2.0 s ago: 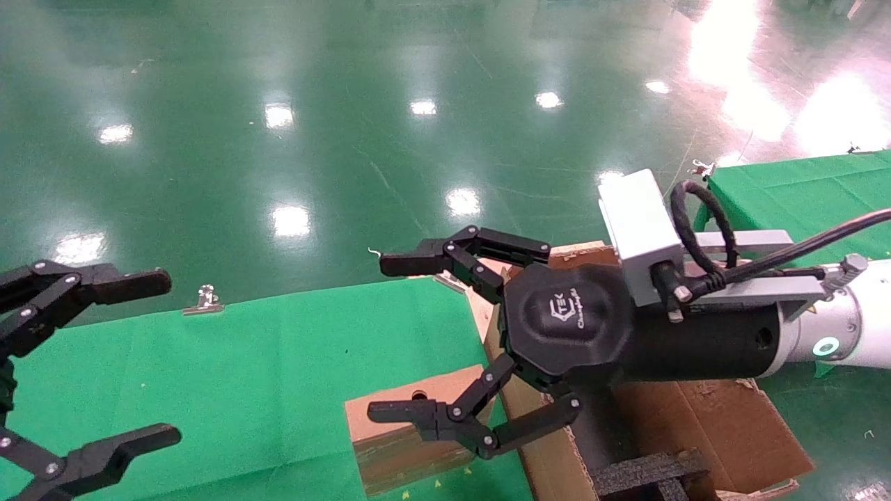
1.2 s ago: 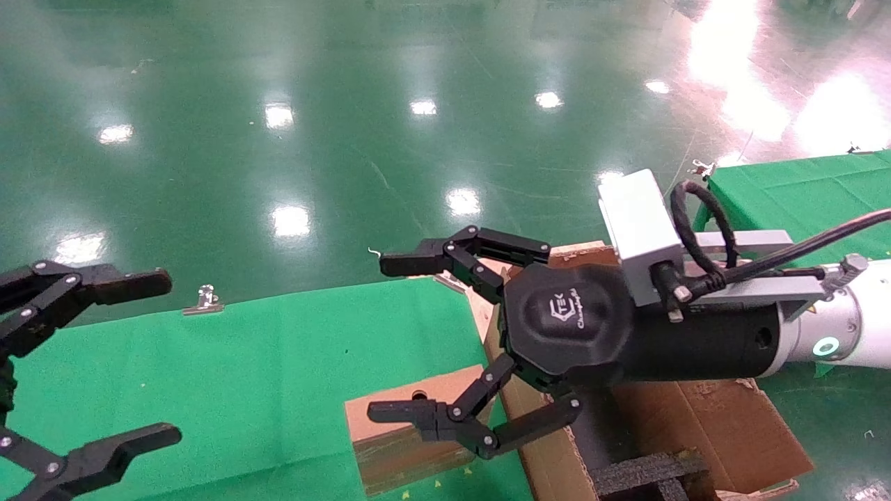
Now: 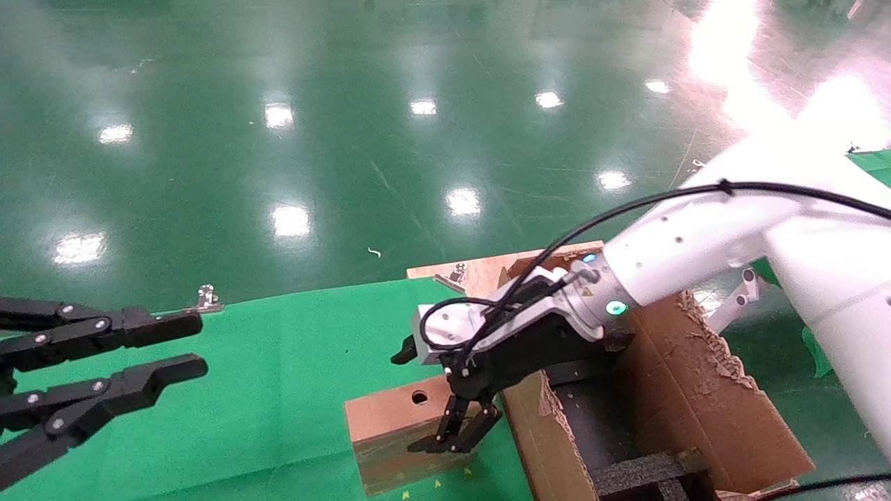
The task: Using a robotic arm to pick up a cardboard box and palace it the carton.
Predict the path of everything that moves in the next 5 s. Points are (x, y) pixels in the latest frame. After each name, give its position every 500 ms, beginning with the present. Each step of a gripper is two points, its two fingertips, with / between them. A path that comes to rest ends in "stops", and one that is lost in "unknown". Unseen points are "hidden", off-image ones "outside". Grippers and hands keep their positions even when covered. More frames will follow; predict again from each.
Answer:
small brown cardboard box: (419, 430) (419, 430) (419, 430) (419, 431) (421, 419) (426, 335) (463, 235) (622, 269) (723, 338) (718, 331) (709, 333)
robot's left gripper: (131, 378)/(126, 328) (134, 358)/(132, 346) (134, 359)/(132, 344) (130, 382)/(125, 325) (115, 416)/(105, 304) (104, 431)/(94, 296) stops
robot's right gripper: (410, 431)/(397, 362) (438, 431)/(415, 371) (442, 430)/(417, 373) (436, 427)/(416, 380) (428, 414)/(418, 390) (430, 314)/(424, 298) (467, 221)/(462, 203) (620, 242)/(616, 225) (725, 312)/(723, 295) (727, 311)/(727, 296) (717, 315)/(726, 306)

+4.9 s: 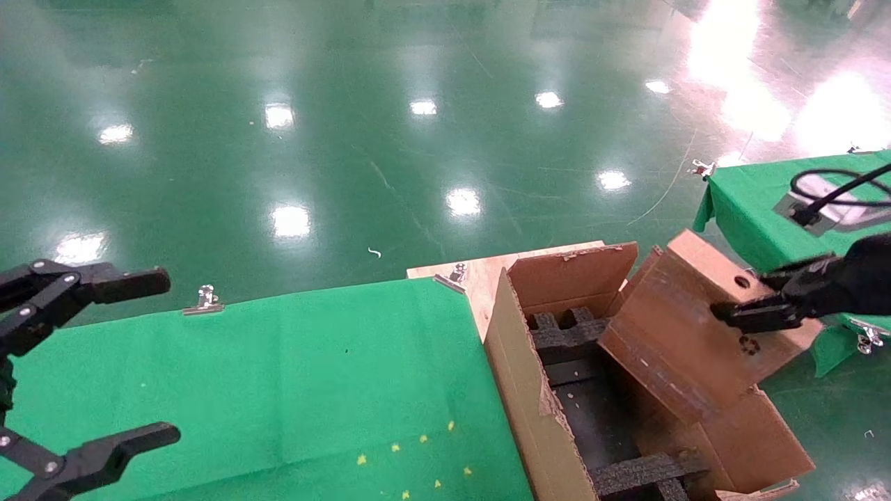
small brown cardboard box: (709, 328) (711, 351) (711, 341) (704, 355) (684, 363) (669, 374) (661, 385) (656, 395) (654, 398) (645, 390) (641, 397)
robot's right gripper: (718, 308)/(725, 298) (714, 329)/(726, 323) (721, 324)/(734, 320) (711, 336)/(724, 333) (685, 344)/(697, 341) (665, 355)/(676, 352) (653, 373)/(663, 370) (647, 389)/(657, 387) (646, 393)/(657, 390) (644, 379)/(665, 374) (608, 277)/(646, 268)

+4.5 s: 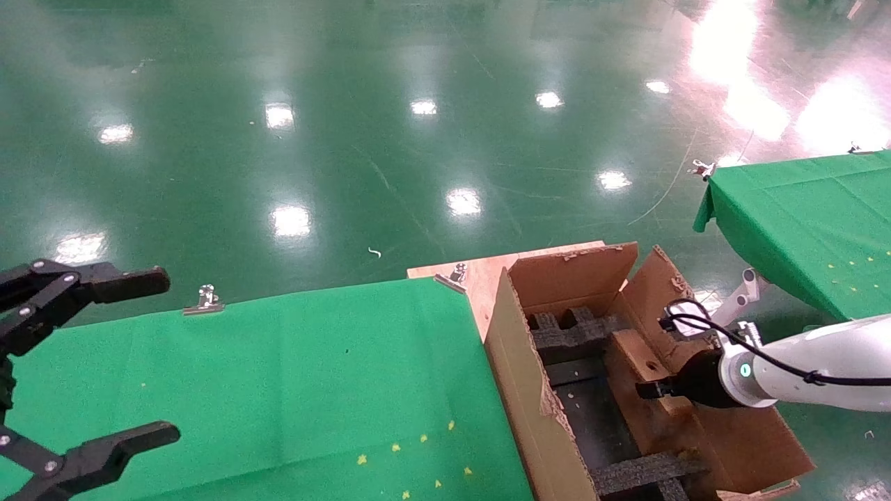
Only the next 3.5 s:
small brown cardboard box: (645, 390) (641, 397) (638, 404) (635, 411) stops
robot's right gripper: (644, 379)/(665, 374) (608, 277)/(646, 268) (559, 202)/(606, 190) (533, 219)/(577, 204) (464, 265)/(502, 236) (404, 310)/(433, 262) (374, 353)/(390, 272) (393, 386)/(397, 268)

